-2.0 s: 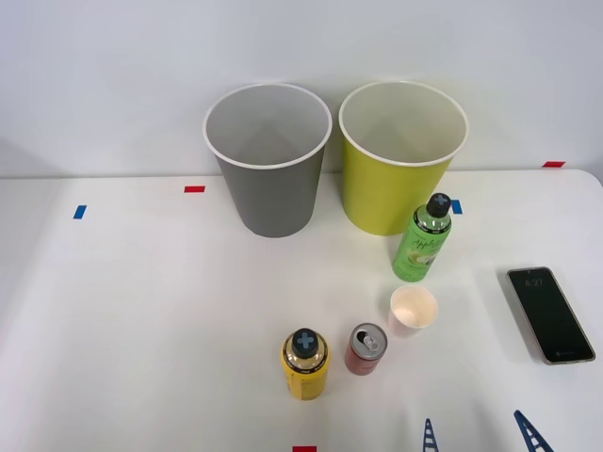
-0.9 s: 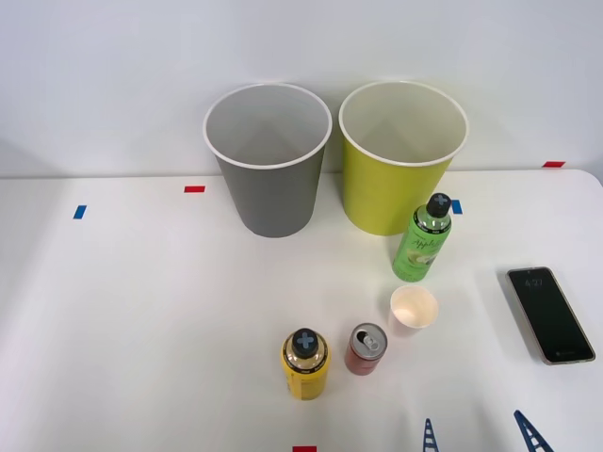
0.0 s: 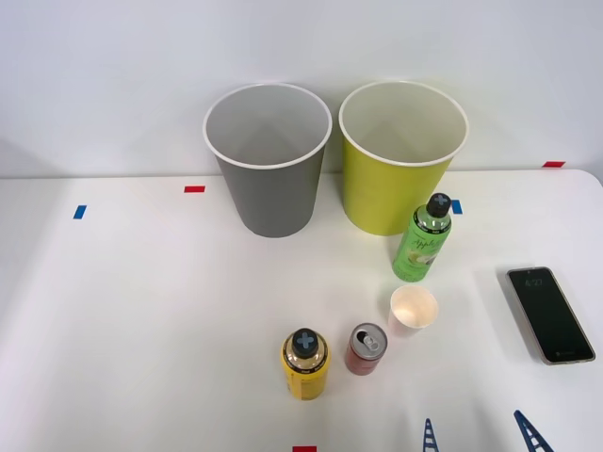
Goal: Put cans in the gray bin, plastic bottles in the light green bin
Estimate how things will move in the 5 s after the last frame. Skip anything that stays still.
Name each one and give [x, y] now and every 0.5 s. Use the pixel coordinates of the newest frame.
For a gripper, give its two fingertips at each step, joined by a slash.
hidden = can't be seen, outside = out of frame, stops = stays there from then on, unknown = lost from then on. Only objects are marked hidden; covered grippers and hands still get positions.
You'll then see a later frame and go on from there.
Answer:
green plastic bottle: [422, 240] [422, 240] [422, 240] [422, 240] [422, 240] [422, 240] [423, 239] [427, 232] [425, 228] [422, 224] [421, 205]
robot's right gripper: [432, 424]/[515, 417] [430, 427]/[511, 420] [437, 391]/[514, 383] [411, 316]/[475, 307] [410, 264]/[468, 252] [399, 239]/[456, 230] [408, 234]/[453, 226] [426, 223]/[431, 222] [417, 227]/[418, 227] [414, 217]/[415, 217] [410, 194]/[411, 193]

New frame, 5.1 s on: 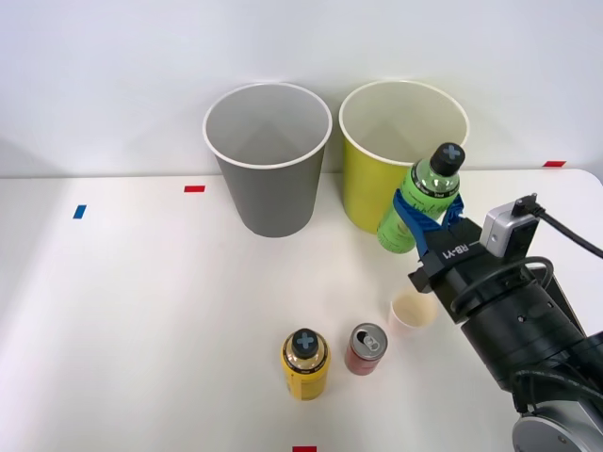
green plastic bottle: [421, 201] [434, 127] [432, 60] [412, 93] [392, 125] [375, 153] [372, 164] [374, 165] [374, 168] [375, 162] [379, 157]
robot's right gripper: [410, 187]/[411, 187] [423, 107]/[424, 107] [424, 40]/[425, 40] [415, 28]/[415, 28] [384, 36]/[435, 25] [391, 109]/[458, 89] [444, 188]/[519, 174] [481, 252]/[559, 257] [486, 295]/[561, 308] [490, 319]/[569, 332] [475, 354]/[557, 359]

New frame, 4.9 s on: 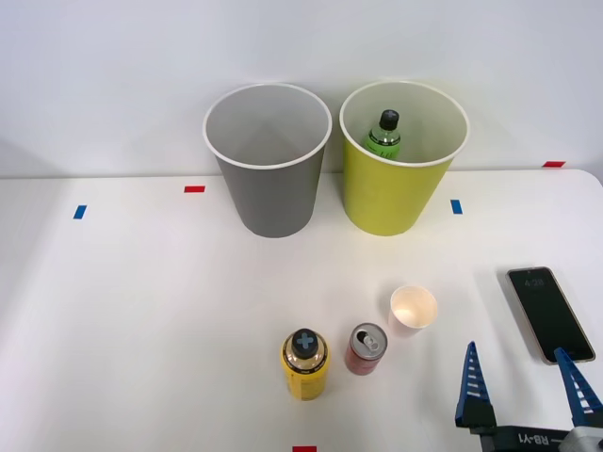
robot's right gripper: [477, 346]/[556, 353] [463, 403]/[548, 410] [438, 419]/[519, 421] stops

